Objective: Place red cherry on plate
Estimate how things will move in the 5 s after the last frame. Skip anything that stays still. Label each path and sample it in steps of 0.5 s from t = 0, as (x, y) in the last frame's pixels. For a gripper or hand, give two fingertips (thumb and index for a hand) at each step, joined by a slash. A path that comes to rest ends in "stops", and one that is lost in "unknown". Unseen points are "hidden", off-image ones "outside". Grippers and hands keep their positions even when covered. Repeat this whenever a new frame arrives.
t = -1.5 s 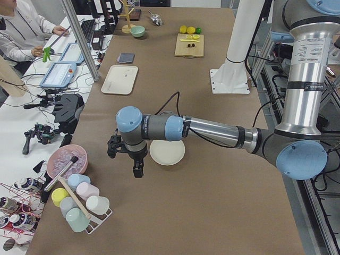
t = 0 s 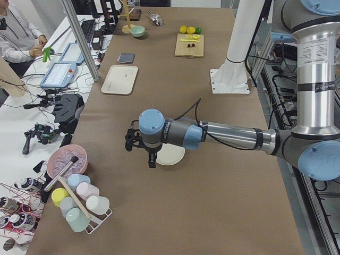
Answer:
round cream plate: (167, 150) (167, 150) (167, 150) (167, 150) (167, 149) (167, 145) (166, 142) (163, 130) (156, 102) (163, 90) (171, 80)
robot's left gripper: (153, 164)/(155, 145) (164, 167)/(166, 150) (163, 162)/(168, 147) (159, 169)/(164, 154) (159, 172)/(163, 157) (161, 168)/(163, 159) (162, 163)/(162, 162) (161, 148)/(161, 148) (153, 120)/(153, 119) (158, 99)/(158, 98) (173, 91)/(173, 90)

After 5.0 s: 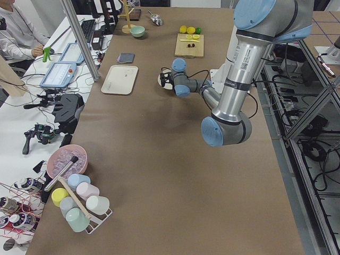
hand on the left: (42, 47)/(44, 50) (42, 46)/(43, 50) (41, 46)/(43, 50) (41, 46)/(43, 50) (38, 49)/(40, 53) (33, 51)/(35, 54) (28, 48)/(30, 52) (40, 44)/(42, 47) (49, 40)/(52, 43) stops
robot's left gripper: (173, 91)/(173, 90) (178, 87)/(178, 86) (178, 89)/(177, 83) (167, 90)/(166, 78) (149, 107)/(151, 94) (141, 142)/(146, 128) (142, 150)/(148, 135) (145, 149)/(151, 134) stops
robot's right gripper: (161, 4)/outside (161, 4)/outside (161, 4)/outside (161, 4)/outside (162, 5)/(161, 0) (163, 8)/(162, 3) (165, 8)/(165, 3) (167, 11)/(166, 9) (174, 24)/(173, 22) (178, 36)/(177, 33) (181, 43)/(180, 40)

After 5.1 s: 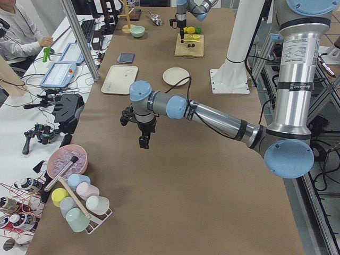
pair of dark red cherries: (191, 46) (191, 46) (191, 46) (191, 46) (188, 44) (184, 42) (181, 46) (178, 53) (176, 60) (174, 66) (173, 71)
robot's left gripper: (147, 148)/(153, 134) (147, 148)/(153, 134) (147, 149)/(153, 134) (147, 149)/(153, 134) (147, 149)/(153, 134) (148, 150)/(154, 136) (148, 153)/(154, 138) (148, 154)/(154, 139) (148, 155)/(154, 140) (147, 158)/(153, 143) (147, 158)/(153, 143)
robot's right gripper: (181, 44)/(181, 40) (185, 46)/(185, 42) (186, 48)/(186, 44) (187, 48)/(187, 46) (186, 46)/(186, 45) (179, 43)/(180, 42) (176, 40)/(176, 39) (171, 48)/(172, 47) (169, 60)/(169, 58) (170, 64)/(171, 62) (169, 64)/(172, 57)

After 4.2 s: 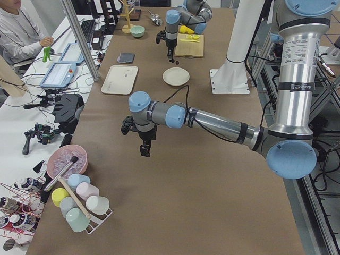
pair of dark red cherries: (175, 62) (174, 67) (173, 73) (173, 75) stops
robot's left gripper: (148, 156)/(154, 141) (147, 158)/(153, 143) (146, 158)/(153, 143) (146, 157)/(152, 142) (146, 157)/(152, 142) (147, 163)/(153, 147) (148, 173)/(155, 156) (148, 185)/(155, 167) (148, 188)/(155, 170) (148, 188)/(155, 169) (148, 185)/(154, 166)
robot's right gripper: (169, 62)/(170, 61) (170, 65)/(171, 61) (169, 61)/(171, 54) (162, 40)/(163, 33) (161, 26)/(161, 19) (166, 15)/(165, 9) (167, 11)/(167, 5) stops

